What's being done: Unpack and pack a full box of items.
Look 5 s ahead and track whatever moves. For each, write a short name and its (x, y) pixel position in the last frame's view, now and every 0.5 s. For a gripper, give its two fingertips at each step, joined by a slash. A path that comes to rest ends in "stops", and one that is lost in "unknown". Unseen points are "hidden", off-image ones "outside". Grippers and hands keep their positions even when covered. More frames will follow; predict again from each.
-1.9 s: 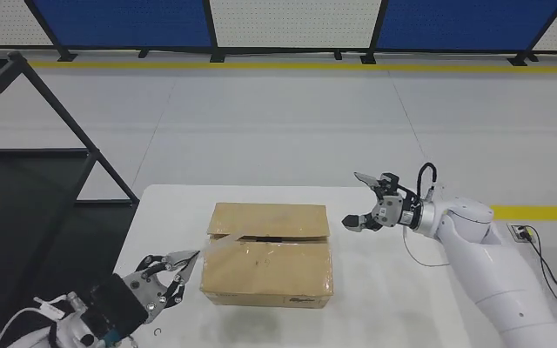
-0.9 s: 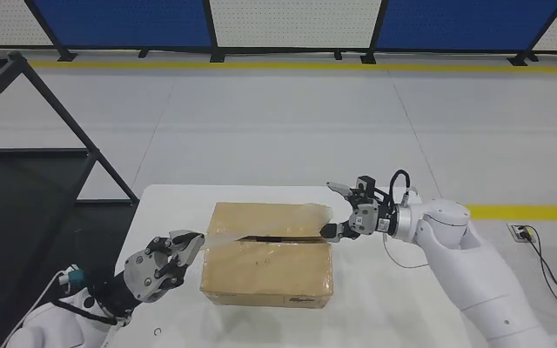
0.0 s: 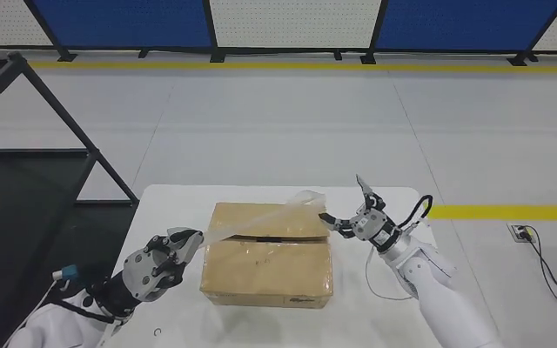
clear tape strip: (265, 218) (267, 219) (270, 222) (274, 218) (278, 226) (266, 255) (265, 256) (265, 256) (266, 250) (262, 245) (258, 239)
robot's left gripper: (202, 230)/(202, 231) (206, 234)/(207, 234) (208, 235)/(208, 236) (207, 237)/(207, 237) (211, 246)/(211, 246) (203, 266)/(203, 266) (202, 276)/(202, 276) (202, 263)/(202, 264) (200, 252)/(200, 253) (195, 247)/(195, 247) (192, 234)/(192, 235)
robot's right gripper: (357, 174)/(317, 220) (337, 192)/(300, 240) (334, 187)/(295, 229) (360, 181)/(315, 218) (386, 171)/(334, 205) (368, 169)/(329, 211) (347, 182)/(324, 228) (339, 184)/(322, 228) (354, 181)/(336, 226) (348, 191)/(333, 234) (337, 207)/(329, 247)

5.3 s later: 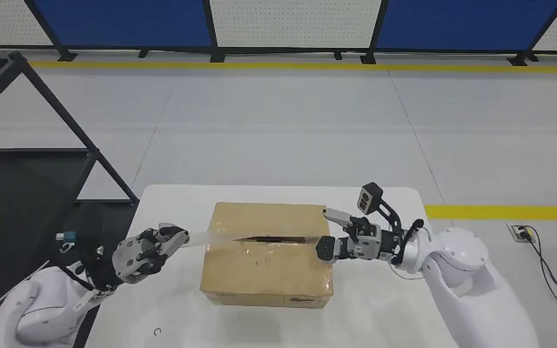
clear tape strip: (255, 236) (256, 238) (256, 239) (255, 238) (258, 240) (258, 238) (262, 244) (263, 246) stops
robot's left gripper: (188, 230)/(188, 231) (189, 240)/(189, 240) (190, 242)/(190, 243) (188, 243)/(188, 243) (191, 246)/(191, 247) (190, 249)/(190, 250) (196, 247)/(196, 248) (201, 248)/(201, 248) stops
robot's right gripper: (325, 210)/(319, 250) (308, 218)/(311, 256) (283, 228)/(285, 270) (285, 213)/(291, 247) (310, 200)/(310, 232) (320, 193)/(314, 228) (343, 180)/(326, 220) (337, 185)/(325, 225) (337, 185)/(325, 225) (325, 176)/(320, 220) (328, 168)/(325, 212)

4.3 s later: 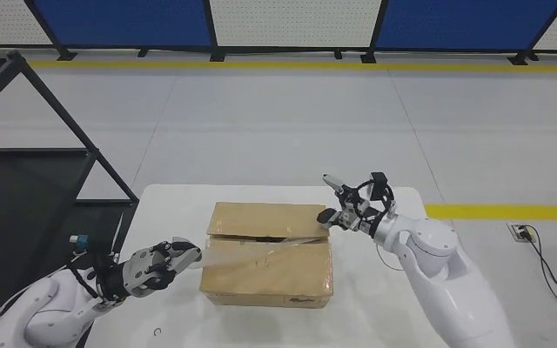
robot's right gripper: (325, 176)/(321, 218) (332, 169)/(326, 212) (330, 177)/(336, 220) (324, 183)/(340, 209) (316, 194)/(341, 206) (319, 217)/(351, 200) (316, 218)/(330, 209) (320, 217)/(321, 217) (320, 215)/(324, 212) (317, 222)/(349, 198) (312, 235)/(343, 200)

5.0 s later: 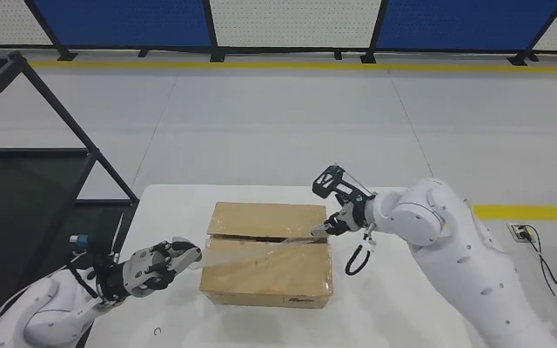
clear tape strip: (264, 250) (262, 248) (261, 247) (262, 245) (263, 242) (264, 239) (263, 241) (261, 239) (259, 236) stops
robot's left gripper: (201, 248)/(201, 248) (201, 248)/(201, 248) (201, 248)/(201, 248) (201, 248)/(201, 248) (203, 246)/(203, 246) (199, 236)/(199, 237) (189, 229)/(189, 229) (192, 222)/(192, 222) (182, 214)/(182, 215) (185, 216)/(185, 216) (186, 218)/(186, 218)
robot's right gripper: (312, 235)/(343, 200) (316, 223)/(327, 211) (318, 219)/(319, 219) (319, 206)/(319, 206) (332, 228)/(333, 228) (336, 219)/(337, 219) (341, 223)/(341, 223) (333, 231)/(333, 230) stops

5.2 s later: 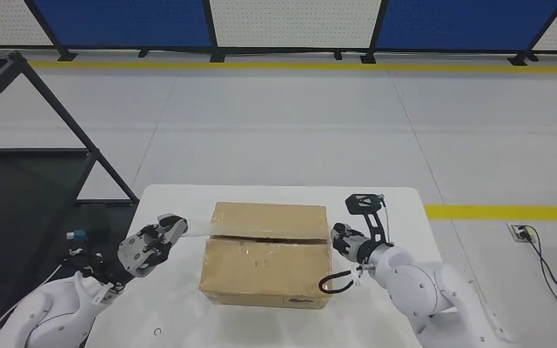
clear tape strip: (258, 231) (258, 232) (258, 241) (254, 247) (253, 246) (254, 246) (257, 246) (257, 246) (254, 247) (254, 245) (257, 230)
robot's left gripper: (186, 219)/(186, 219) (186, 219)/(186, 220) (176, 210)/(191, 233) (154, 202)/(182, 237) (150, 200)/(181, 231) (153, 205)/(180, 231) (201, 227)/(219, 253) (211, 261)/(211, 261) (194, 271)/(195, 272) (196, 250)/(196, 251) (198, 233)/(199, 233)

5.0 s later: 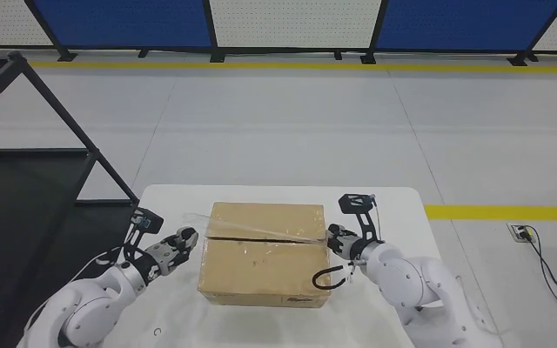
robot's left gripper: (198, 233)/(199, 233) (191, 228)/(191, 228) (157, 219)/(174, 223) (140, 223)/(178, 228) (154, 234)/(177, 217) (179, 237)/(179, 204) (194, 214)/(194, 213) (186, 216)/(186, 216) (183, 223)/(183, 222) (186, 231)/(186, 231) (187, 234)/(187, 232)

